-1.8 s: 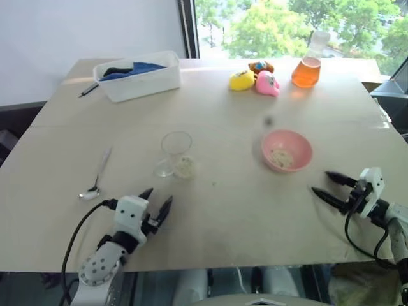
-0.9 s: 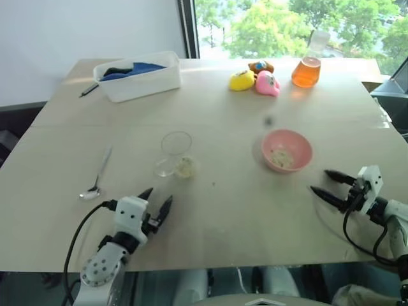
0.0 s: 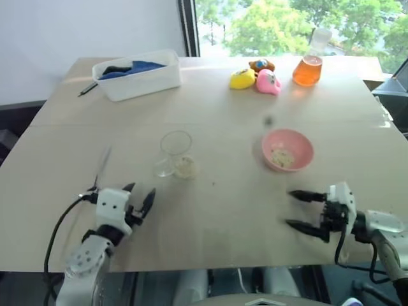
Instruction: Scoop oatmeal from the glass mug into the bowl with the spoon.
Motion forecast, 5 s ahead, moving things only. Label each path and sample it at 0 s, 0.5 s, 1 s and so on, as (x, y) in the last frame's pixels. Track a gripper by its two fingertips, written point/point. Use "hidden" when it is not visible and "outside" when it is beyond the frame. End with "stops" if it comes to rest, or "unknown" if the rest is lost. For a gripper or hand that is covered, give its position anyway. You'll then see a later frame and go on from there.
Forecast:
metal spoon: (96, 175) (96, 175) (97, 175) (92, 176) (84, 127) (163, 85) (191, 99) (203, 104) (199, 104) (199, 84) (224, 50)
left gripper: (135, 183)/(155, 188) (97, 170)/(114, 169) (93, 173)/(104, 174) (92, 177)/(98, 179) (81, 128)/(87, 128) (159, 84)/(166, 89) (188, 99)/(193, 103) (201, 104)/(206, 108) (191, 96)/(203, 105) (142, 100)/(162, 109) (134, 139)/(153, 145)
right gripper: (285, 221)/(288, 193) (263, 212)/(264, 174) (258, 208)/(260, 171) (257, 206)/(260, 168) (252, 185)/(257, 150) (230, 73)/(251, 66) (211, 59)/(226, 57) (208, 60)/(216, 59) (206, 65)/(213, 63) (216, 41)/(222, 40) (247, 6)/(254, 4)

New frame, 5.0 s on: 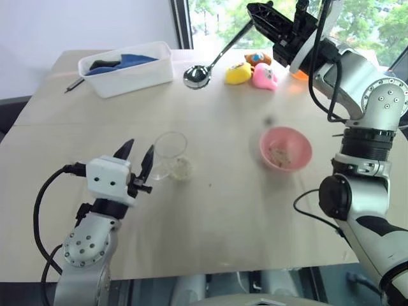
metal spoon: (224, 50) (223, 55) (224, 59) (224, 62) (223, 64) (220, 78) (217, 92) (204, 111) (200, 132) (202, 137) (205, 130)
glass mug: (172, 157) (172, 157) (172, 157) (172, 157) (173, 173) (176, 161) (178, 149) (184, 150) (190, 150) (195, 151) (197, 152)
spoonful of oatmeal: (180, 169) (180, 169) (180, 169) (180, 169) (179, 187) (181, 175) (183, 163) (187, 165) (193, 166) (196, 164) (195, 158)
left gripper: (134, 139)/(153, 145) (131, 134)/(151, 140) (136, 148)/(155, 154) (141, 161)/(158, 165) (149, 157)/(153, 161) (152, 145)/(157, 149) (156, 133)/(161, 136) (162, 133)/(167, 137) (169, 134)/(173, 137) (174, 133)/(178, 137) (176, 134)/(181, 138)
right gripper: (247, 6)/(254, 4) (245, 13)/(251, 11) (245, 17)/(252, 15) (245, 21)/(252, 19) (244, 23)/(250, 21) (234, 38)/(240, 36) (224, 53)/(230, 51) (204, 76)/(209, 74) (193, 105)/(197, 101) (197, 111)/(201, 108) (205, 102)/(209, 99)

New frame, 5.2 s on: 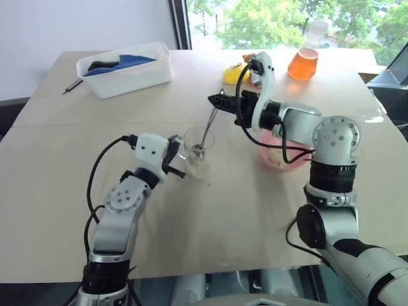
metal spoon: (207, 128) (212, 121) (219, 114) (221, 110) (224, 108) (250, 97) (287, 103) (310, 120) (307, 129) (298, 119) (277, 83)
glass mug: (197, 153) (199, 154) (203, 151) (207, 146) (208, 145) (211, 143) (213, 144) stops
spoonful of oatmeal: (194, 156) (194, 145) (197, 137) (198, 133) (200, 129) (223, 113) (255, 116) (279, 132) (281, 154) stops
left gripper: (177, 135)/(181, 139) (178, 135)/(183, 139) (184, 133)/(188, 137) (187, 129)/(192, 133) (189, 128)/(193, 132) (192, 128)/(196, 132) (195, 128)/(198, 133) stops
right gripper: (208, 98)/(213, 96) (221, 87)/(226, 84) (233, 79)/(238, 76) (239, 76)/(244, 73) (245, 77)/(251, 74) (275, 70)/(280, 67) (311, 83)/(315, 79) (335, 103)/(339, 99) (319, 105)/(323, 101) (299, 94)/(303, 90) (296, 49)/(301, 46)

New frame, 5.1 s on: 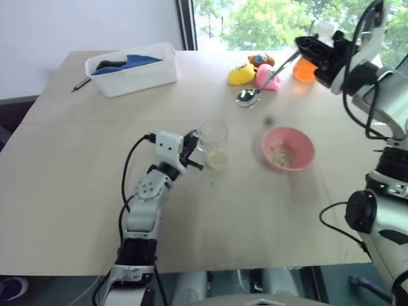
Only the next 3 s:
metal spoon: (272, 76) (234, 103) (227, 117) (221, 130) (217, 137) stops
left gripper: (195, 129)/(198, 134) (194, 129)/(198, 133) (193, 127)/(199, 133) (192, 125)/(200, 134) (186, 123)/(201, 136) (183, 127)/(200, 138) (175, 142)/(193, 151)
right gripper: (295, 40)/(301, 37) (245, 68)/(251, 65) (237, 66)/(245, 63) (232, 56)/(243, 53) (233, 52)/(246, 49) (254, 70)/(268, 66) (295, 124)/(310, 113)

